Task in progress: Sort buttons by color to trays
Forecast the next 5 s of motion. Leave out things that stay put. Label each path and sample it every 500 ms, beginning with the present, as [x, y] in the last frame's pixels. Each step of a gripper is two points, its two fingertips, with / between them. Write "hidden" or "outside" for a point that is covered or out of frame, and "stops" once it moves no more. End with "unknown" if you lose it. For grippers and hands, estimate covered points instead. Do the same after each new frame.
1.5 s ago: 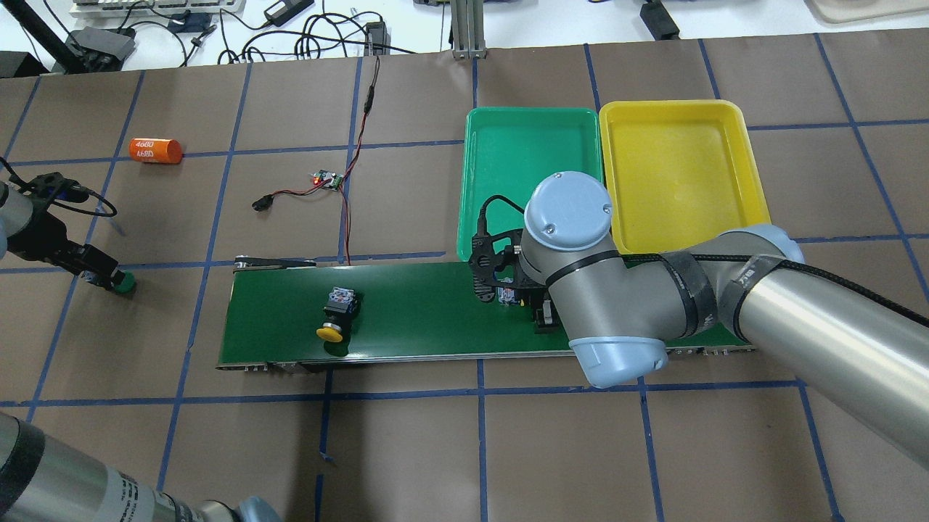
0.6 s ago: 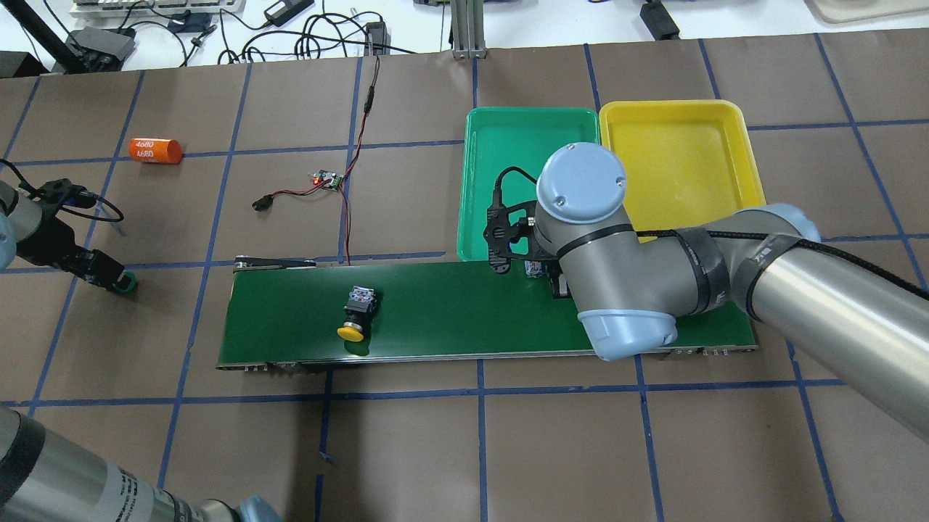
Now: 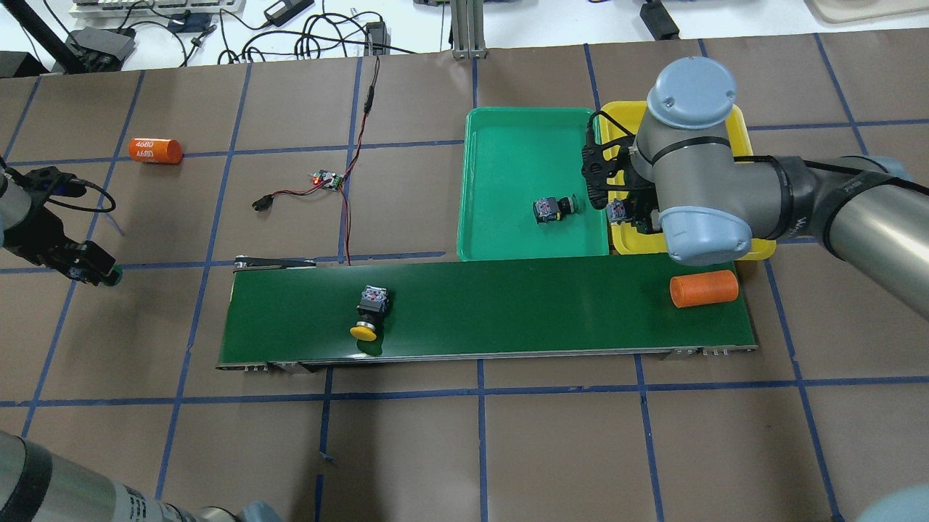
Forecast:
plain orange cylinder: [704, 289] [715, 288] [726, 287] hidden hidden hidden hidden hidden hidden hidden hidden
yellow push button: [370, 313] [381, 312] [391, 312] [403, 312] [415, 311] [426, 310] [438, 310] [449, 310] [461, 310] [472, 309] [483, 309]
green push button: [97, 271] [181, 282] [263, 294] [295, 317] [311, 316] [322, 316] [334, 315] [345, 315] [356, 315] [367, 315] [378, 315]
robot's left gripper: [81, 276]/[116, 281] [149, 260]/[193, 259] [252, 308]/[300, 305] [271, 319]/[325, 317] [223, 266]/[281, 265] [133, 224]/[186, 226] [96, 167]/[143, 172] [95, 144]/[137, 151] [99, 135]/[141, 140] [110, 142]/[152, 141] [121, 148]/[161, 144]
robot's right gripper: [635, 222]/[632, 201] [655, 226]/[650, 196] [639, 244]/[628, 198] [615, 306]/[601, 254] [603, 324]/[591, 270] stops

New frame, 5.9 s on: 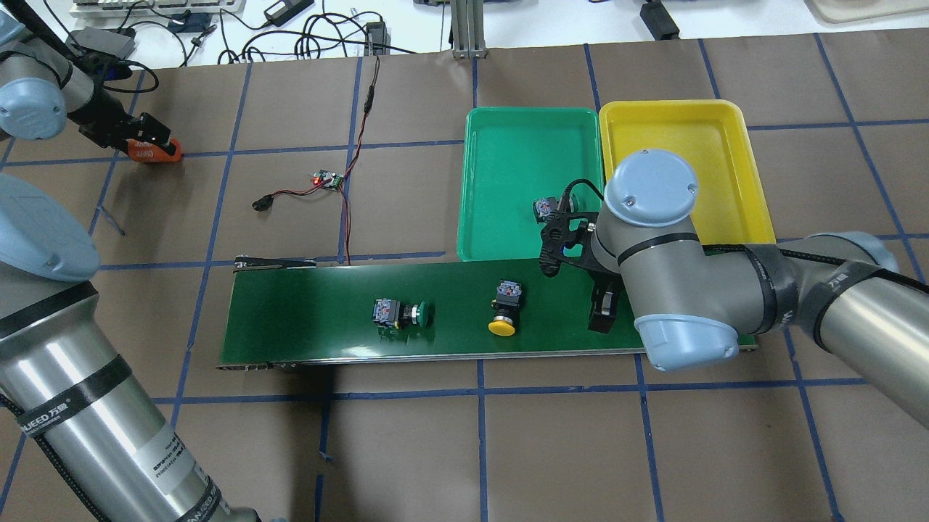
orange cylinder marked 4680: [155, 151] [166, 159] [227, 199] [284, 251] [312, 286] [327, 294] [342, 302] [356, 307] [367, 305] [379, 304] [392, 302]
yellow push button: [505, 309] [518, 307] [530, 307] [541, 307] [553, 307] [563, 307] [573, 306] [585, 292] [597, 247] [627, 204] [648, 188]
green push button: [401, 313] [413, 313] [426, 312] [438, 312] [450, 312] [462, 311] [474, 311] [485, 310] [496, 309] [507, 309] [521, 309]
robot's left gripper: [137, 154]/[172, 152] [143, 162]/[180, 158] [210, 208]/[253, 201] [261, 258]/[309, 252] [296, 299]/[346, 294] [292, 290]/[347, 284] [274, 254]/[331, 247] [236, 218]/[301, 212] [220, 198]/[289, 194] [220, 193]/[289, 190] [217, 189]/[287, 186]
robot's right gripper: [596, 316]/[606, 263] [588, 303]/[625, 261] [575, 289]/[631, 276] [559, 292]/[618, 290] [551, 293]/[608, 299] [550, 296]/[608, 300] [552, 297]/[607, 300] [567, 299]/[594, 298] [566, 248]/[592, 246] [620, 199]/[644, 194] [634, 187]/[671, 178]

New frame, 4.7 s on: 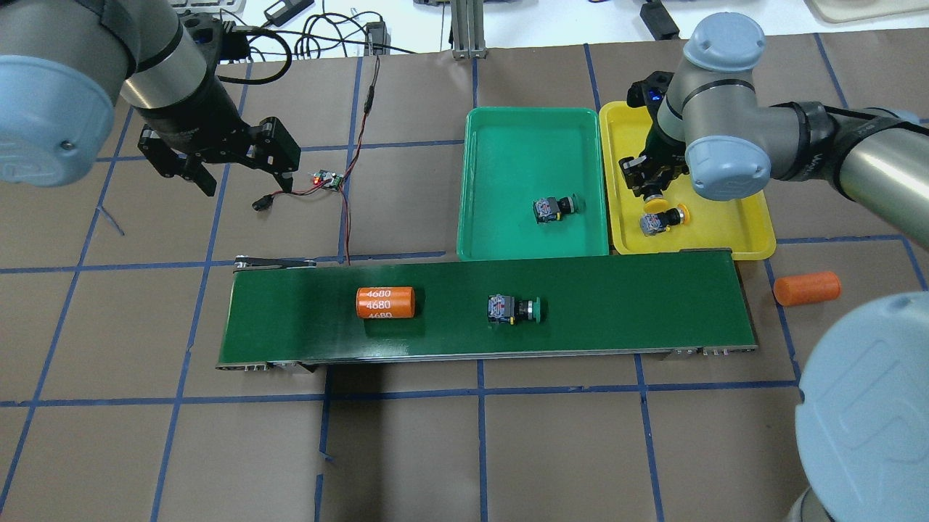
orange cylinder marked 4680: [385, 303] [398, 302] [410, 301] [421, 300] [433, 300] [445, 300] [456, 299] [467, 299] [478, 299] [487, 299] [502, 298]
green push button: [514, 309] [527, 309] [539, 308] [550, 308] [562, 307] [571, 301] [577, 289] [583, 277] [579, 252] [562, 211] [556, 203]
robot's left gripper: [218, 191]/[288, 187] [218, 188]/[288, 183] [217, 183]/[288, 177] [217, 181]/[288, 175] [216, 180]/[287, 174] [216, 180]/[287, 174] [216, 181]/[287, 174] [216, 180]/[287, 174] [216, 180]/[286, 173] [214, 177]/[284, 169] [206, 163]/[277, 156]
robot's right gripper: [639, 190]/[662, 185] [624, 192]/[671, 178] [619, 258]/[659, 223] [622, 305]/[640, 254] [614, 321]/[623, 267] [575, 338]/[579, 283] [568, 329]/[572, 276] [565, 306]/[567, 283] [550, 243]/[554, 221] [546, 217]/[551, 193] [549, 222]/[557, 176]

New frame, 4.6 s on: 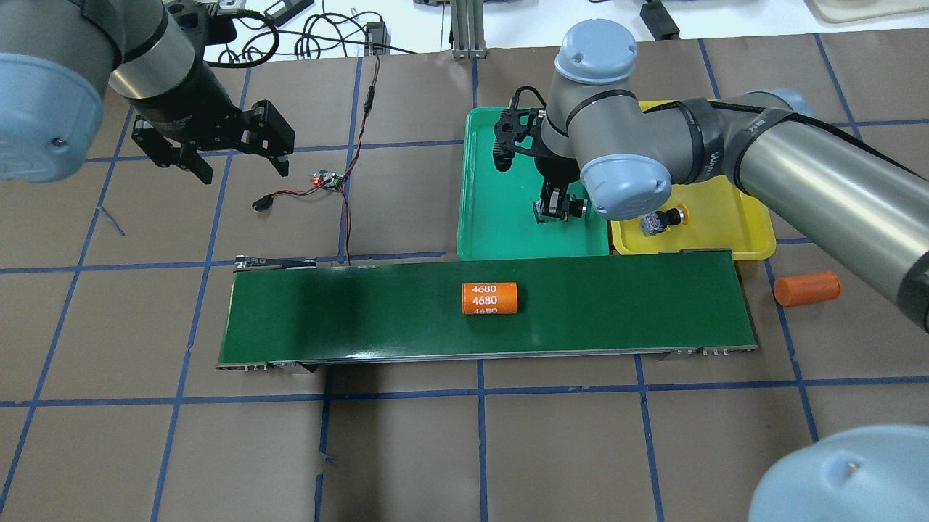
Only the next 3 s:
orange cylinder marked 4680: [489, 299] [505, 298] [518, 297] [530, 296] [543, 296] [555, 296] [563, 295]
green push button: [556, 209] [558, 225] stops
robot's right gripper: [546, 219]/[551, 190] [552, 219]/[560, 172] [573, 213]/[587, 159] [618, 209]/[660, 156] [623, 190]/[703, 182] [632, 181]/[716, 185] [632, 172]/[717, 175]

